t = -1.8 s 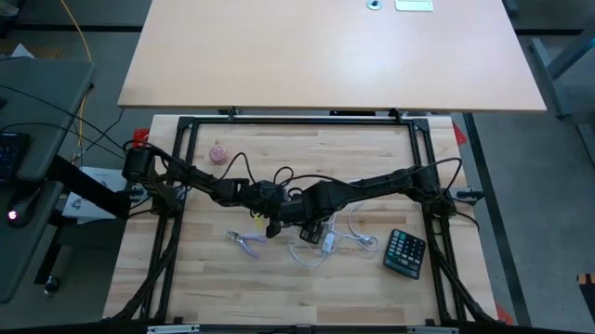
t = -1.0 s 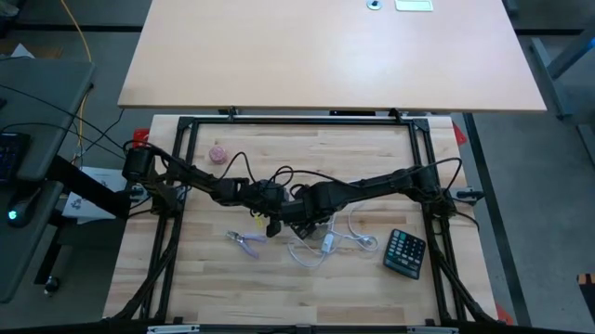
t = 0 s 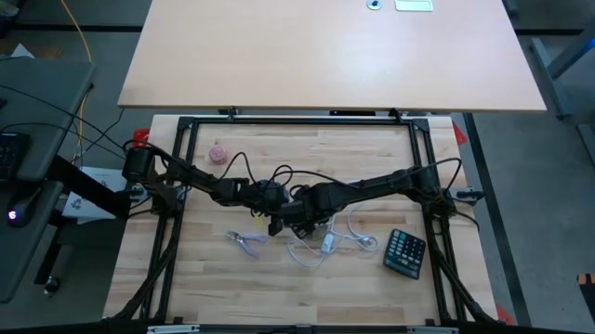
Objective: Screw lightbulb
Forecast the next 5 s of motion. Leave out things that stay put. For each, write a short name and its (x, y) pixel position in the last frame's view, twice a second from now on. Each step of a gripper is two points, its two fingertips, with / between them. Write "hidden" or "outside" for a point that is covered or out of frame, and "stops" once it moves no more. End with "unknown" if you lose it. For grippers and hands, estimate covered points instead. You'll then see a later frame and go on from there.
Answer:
robot's right gripper: (309, 221)/(322, 211) (305, 225)/(322, 211) (307, 228)/(317, 208) (306, 227)/(300, 204) (322, 223)/(310, 202) (319, 225)/(305, 206) (321, 226)/(307, 207) (326, 226)/(313, 208) (319, 224)/(307, 205) (321, 225)/(309, 206) (320, 225)/(310, 209)

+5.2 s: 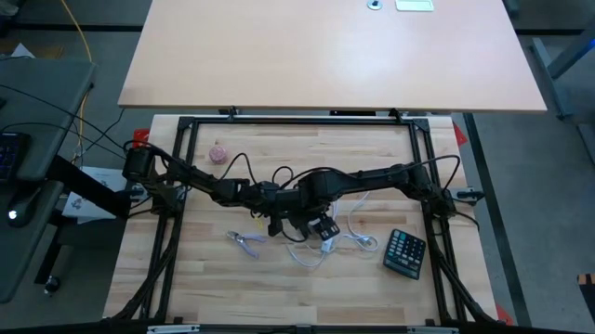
white power cord with switch: (333, 234) (333, 234) (333, 234) (332, 234) (332, 234) (331, 237) (329, 244) (328, 249) stops
robot's left gripper: (293, 216)/(293, 216) (298, 222)/(298, 222) (305, 224)/(305, 224) (305, 224)/(305, 224) (305, 224)/(305, 224) (305, 224)/(305, 224) (305, 224)/(305, 224) (305, 223)/(305, 223) (305, 223)/(305, 223) (305, 222)/(305, 222) (306, 217)/(306, 217)
robot's right gripper: (319, 224)/(311, 209) (318, 224)/(310, 209) (318, 224)/(310, 209) (312, 225)/(307, 209) (310, 229)/(310, 211) (309, 227)/(317, 212) (304, 224)/(321, 220) (299, 223)/(316, 225) (299, 225)/(317, 227) (295, 226)/(315, 225) (308, 212)/(329, 207)

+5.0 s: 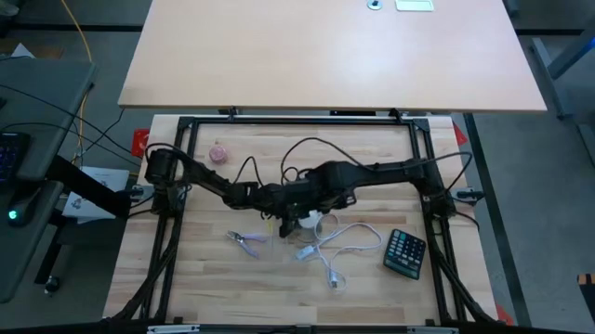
robot's left gripper: (306, 217)/(306, 217) (291, 192)/(291, 192) (272, 155)/(272, 155) (250, 134)/(250, 134) (251, 137)/(251, 137) (254, 122)/(254, 122) (274, 140)/(273, 144) (304, 194)/(300, 202) (293, 213)/(291, 222) (296, 222)/(296, 222) (301, 224)/(301, 224)
robot's right gripper: (308, 212)/(329, 207) (318, 203)/(333, 186) (340, 173)/(350, 150) (397, 142)/(408, 120) (361, 191)/(367, 172) (358, 161)/(363, 146) (363, 140)/(366, 134) (350, 148)/(350, 146) (321, 205)/(325, 199) (320, 217)/(326, 198) (302, 224)/(320, 217)

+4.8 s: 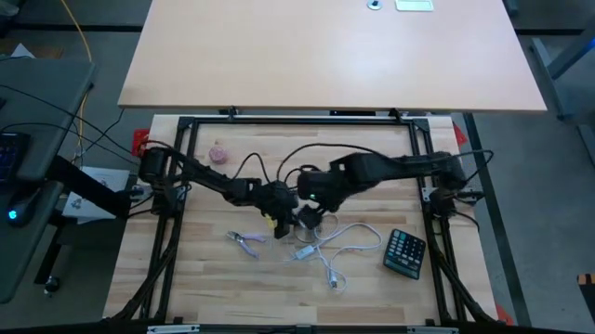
robot's right gripper: (309, 219)/(323, 206) (309, 217)/(329, 217) (302, 217)/(322, 219) (304, 218)/(324, 218) (307, 221)/(320, 215) (316, 228)/(311, 215) (316, 226)/(307, 214) (318, 227)/(308, 214) (318, 222)/(307, 208) (322, 223)/(309, 207) (318, 216)/(306, 193)

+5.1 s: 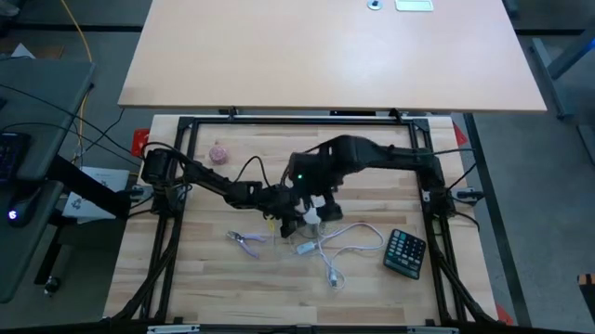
white lightbulb: (312, 216) (313, 217) hidden hidden hidden hidden hidden hidden hidden (329, 216) hidden
robot's right gripper: (318, 215)/(310, 191) (319, 239)/(321, 214) (303, 224)/(323, 209) (306, 225)/(322, 206) (307, 222)/(320, 204) (310, 222)/(317, 209) (312, 226)/(315, 211) (320, 223)/(309, 212) (314, 220)/(306, 206) (315, 218)/(303, 195) (328, 208)/(341, 183)

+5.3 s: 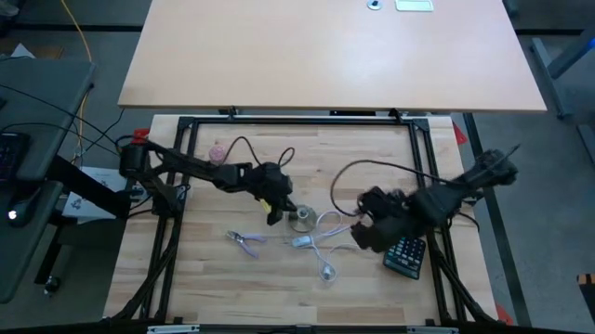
robot's left gripper: (295, 210)/(295, 210) (297, 186)/(297, 186) (259, 196)/(259, 196) (251, 192)/(251, 192) (254, 183)/(254, 183) (253, 189)/(253, 189) (237, 192)/(237, 192) stops
robot's right gripper: (352, 223)/(371, 206) (360, 232)/(371, 210) (340, 216)/(344, 200) (359, 205)/(360, 184) (370, 201)/(365, 179) (359, 203)/(364, 183) (370, 201)/(370, 181) (376, 195)/(374, 175) stops

